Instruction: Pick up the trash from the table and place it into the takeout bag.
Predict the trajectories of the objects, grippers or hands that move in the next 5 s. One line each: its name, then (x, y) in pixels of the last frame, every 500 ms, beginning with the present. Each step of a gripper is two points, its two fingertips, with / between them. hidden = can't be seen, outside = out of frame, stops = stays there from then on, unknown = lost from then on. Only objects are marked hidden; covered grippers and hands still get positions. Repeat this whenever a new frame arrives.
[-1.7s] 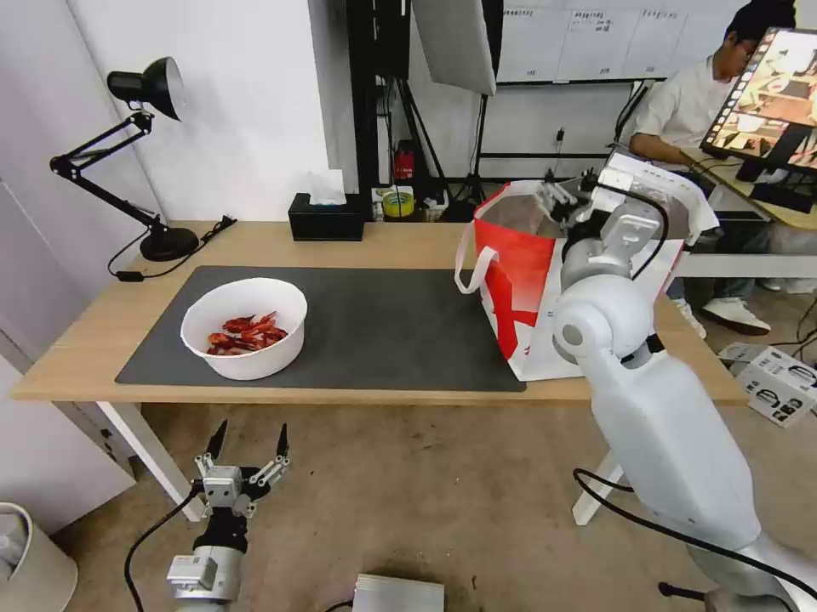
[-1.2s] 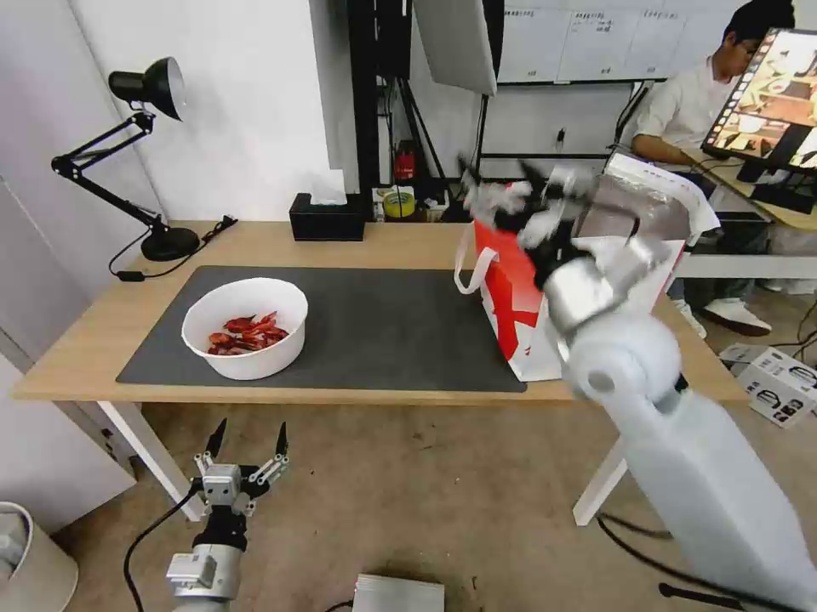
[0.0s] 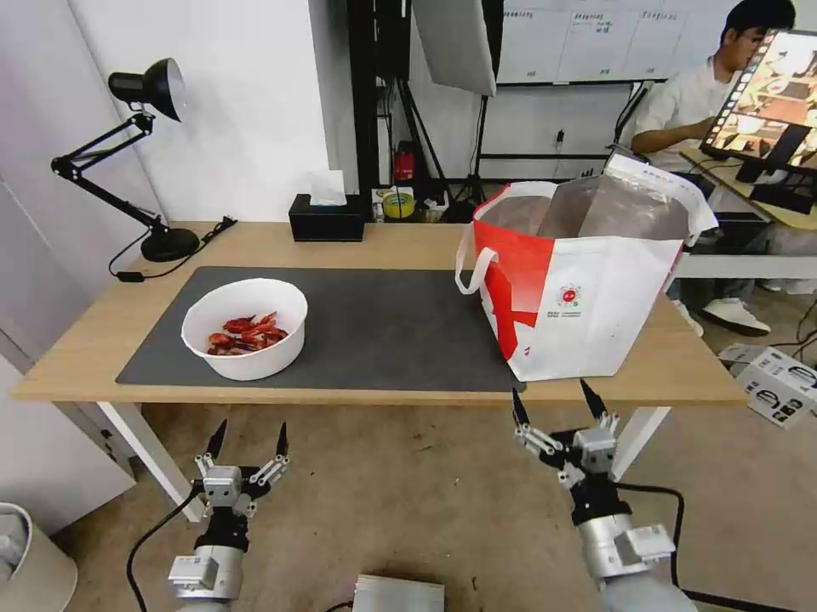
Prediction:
robot's left gripper: (225, 424)/(285, 425) (224, 425)/(285, 427) (224, 425)/(285, 426) (210, 408)/(273, 410) (168, 353)/(232, 343) (162, 337)/(216, 322) (143, 345)/(197, 328) (165, 345)/(209, 331) (180, 338)/(207, 331) (190, 338)/(203, 336) (195, 333)/(196, 333)
robot's right gripper: (580, 381)/(515, 391) (582, 405)/(521, 413) (574, 416)/(515, 422) (574, 415)/(515, 421) (567, 411)/(508, 418) (564, 405)/(506, 412) (548, 397)/(492, 406) (545, 398)/(491, 406) stops

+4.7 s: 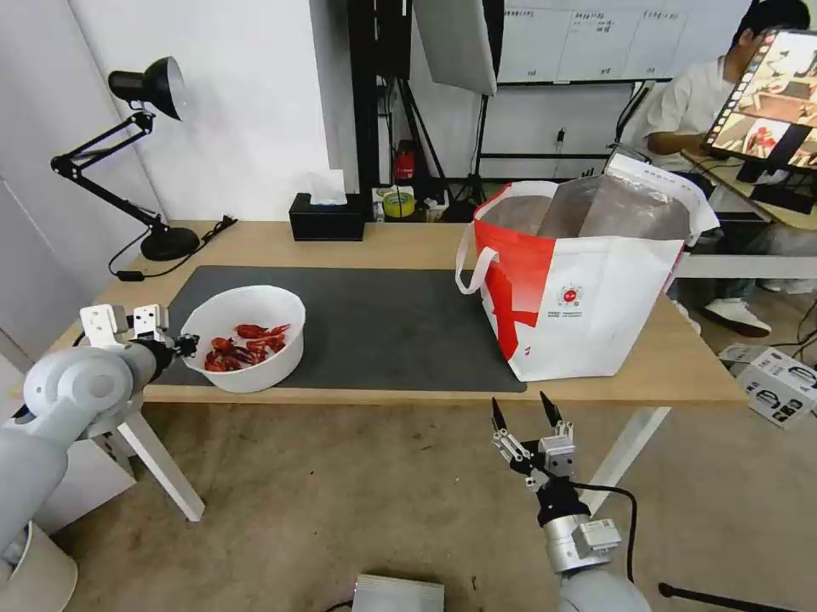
white bowl of crayfish shells: (244, 338) (246, 332) (292, 258) (375, 197) (458, 146) (532, 139) (549, 156) (566, 173) (580, 186) (593, 195) (604, 206)
robot's left gripper: (196, 338)/(198, 337) (195, 312)/(196, 312) (236, 240)/(236, 239) (311, 158)/(312, 158) (410, 112)/(411, 112) (465, 114)/(465, 114) (498, 127)/(499, 127) (519, 147)/(519, 147) (518, 163)/(518, 163) (528, 171)/(528, 171) (538, 183)/(538, 183)
robot's right gripper: (541, 397)/(495, 403) (540, 396)/(494, 402) (540, 395)/(495, 401) (555, 399)/(495, 407) (560, 400)/(499, 407) (568, 399)/(507, 404) (571, 396)/(510, 400) (576, 394)/(515, 397) stops

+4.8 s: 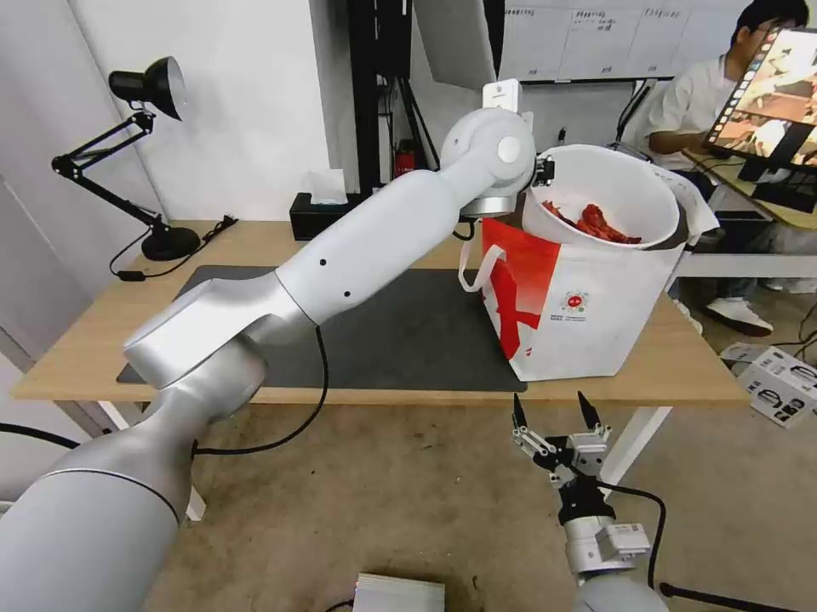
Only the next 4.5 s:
robot's left gripper: (534, 179)/(535, 179) (541, 191)/(541, 191) (510, 187)/(539, 184) (478, 132)/(540, 124) (378, 78)/(441, 88) (246, 170)/(309, 196) (185, 255)/(254, 270) (168, 349)/(236, 355) (179, 400)/(244, 404) (194, 414)/(257, 418)
robot's right gripper: (579, 396)/(517, 398) (582, 394)/(520, 395) (578, 394)/(516, 396) (580, 393)/(518, 395) (596, 393)/(532, 393) (588, 394)/(525, 397) (588, 402)/(525, 405) (597, 404)/(532, 409) (603, 409)/(538, 414) (602, 418)/(538, 423)

